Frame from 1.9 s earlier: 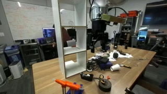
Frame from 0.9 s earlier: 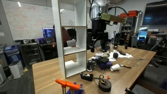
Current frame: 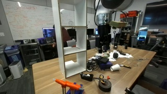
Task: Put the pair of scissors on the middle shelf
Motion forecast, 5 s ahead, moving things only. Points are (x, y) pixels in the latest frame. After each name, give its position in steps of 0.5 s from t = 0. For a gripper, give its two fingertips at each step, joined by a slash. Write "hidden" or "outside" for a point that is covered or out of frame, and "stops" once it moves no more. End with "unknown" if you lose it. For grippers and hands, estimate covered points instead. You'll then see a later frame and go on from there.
gripper: (107, 49)/(101, 53) (109, 53)/(104, 56) (110, 57)/(105, 60) (107, 60)/(102, 62) (106, 66)/(100, 67) (105, 71)/(99, 72) (106, 76)/(99, 77) (105, 79)/(99, 80) (103, 80)/(100, 81) (102, 80)/(101, 81) (101, 77)/(100, 77)

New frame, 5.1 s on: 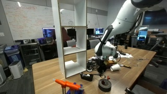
scissors with yellow and gray handles: (100, 75) (98, 65) (96, 56) (93, 47) (89, 47) (84, 49) (81, 49) (78, 49) stops
gripper: (102, 76)/(101, 76) (104, 67)/(103, 67) (100, 53)/(98, 53) (94, 47)/(93, 48) (89, 47)/(88, 48) (86, 50)/(85, 50) (82, 49)/(81, 50) (80, 49)/(79, 50) (80, 48)/(79, 48) (80, 47)/(79, 48) (81, 46)/(77, 48)

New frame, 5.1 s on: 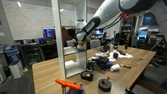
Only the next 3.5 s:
gripper: (81, 46)/(77, 48) (83, 46)/(77, 49) (84, 46)/(78, 49) (85, 45)/(79, 47) (90, 44)/(83, 47) (97, 45)/(88, 48) (108, 44)/(97, 47) (114, 44)/(102, 46)

